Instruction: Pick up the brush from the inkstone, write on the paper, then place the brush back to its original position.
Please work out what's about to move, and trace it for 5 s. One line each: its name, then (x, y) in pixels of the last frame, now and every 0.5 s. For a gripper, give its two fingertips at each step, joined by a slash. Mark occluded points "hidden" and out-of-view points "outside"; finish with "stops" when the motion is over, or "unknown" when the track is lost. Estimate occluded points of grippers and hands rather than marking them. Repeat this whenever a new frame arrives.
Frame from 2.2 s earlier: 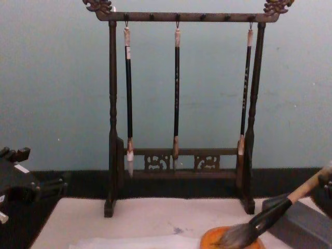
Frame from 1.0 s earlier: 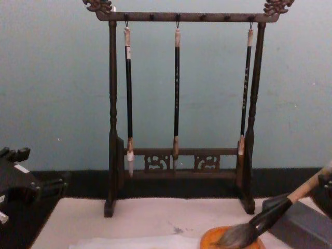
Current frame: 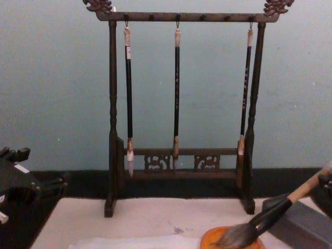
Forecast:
right gripper: (321, 181)/(331, 163) (321, 181)/(331, 163) (321, 181)/(331, 163) (320, 180)/(331, 163) (319, 176)/(331, 163) (319, 169)/(331, 162) (318, 163)/(331, 165) (310, 161)/(331, 175) (299, 159)/(328, 183) (297, 162)/(323, 187) (301, 165)/(321, 187)

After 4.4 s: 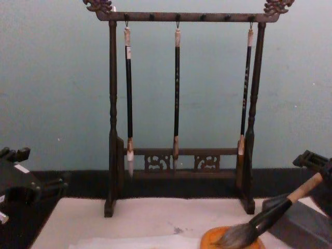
large calligraphy brush: (275, 210) (275, 210) (275, 210) (275, 211) (275, 212) (277, 206) (279, 186) (281, 157) (283, 127) (296, 133) (312, 163)
right gripper: (296, 162)/(324, 187) (300, 165)/(322, 187) (303, 168)/(319, 187) (308, 173)/(318, 187) (312, 177)/(318, 187) (311, 169)/(318, 179) (308, 143)/(316, 151) (303, 110)/(312, 115) (299, 77)/(309, 78) (305, 80)/(317, 80) (316, 107)/(329, 107)

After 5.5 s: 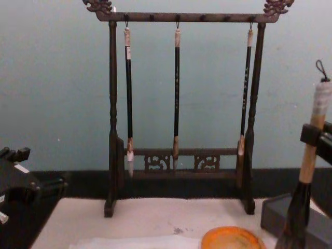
large calligraphy brush: (304, 186) (295, 188) (295, 193) (305, 193) (319, 191) (323, 177) (318, 155) (300, 138) (289, 147) (284, 168) (279, 182)
right gripper: (304, 133)/(318, 130) (294, 136)/(308, 132) (293, 143)/(308, 138) (303, 142)/(319, 138) (316, 141)/(330, 137) (320, 128)/(331, 126) (318, 105)/(330, 104) (309, 86)/(321, 87) (307, 97)/(318, 100) (311, 119)/(319, 126) (308, 138)/(315, 147)

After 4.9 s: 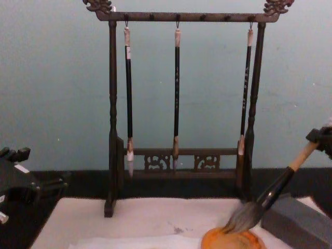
large calligraphy brush: (280, 181) (276, 188) (276, 195) (276, 200) (276, 205) stops
right gripper: (309, 135)/(317, 144) (305, 147)/(313, 156) (306, 155)/(313, 165) (308, 164)/(314, 174) (310, 168)/(316, 179) (310, 168)/(319, 180) (305, 161)/(327, 183) (304, 155)/(331, 182) (316, 156)/(331, 178) (321, 155)/(331, 168) (316, 163)/(331, 161)

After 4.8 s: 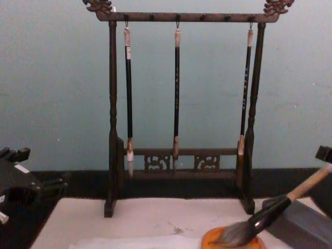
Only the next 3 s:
right gripper: (319, 153)/(331, 158) (312, 179)/(331, 165) (311, 182)/(331, 167) (311, 185)/(331, 168) stops

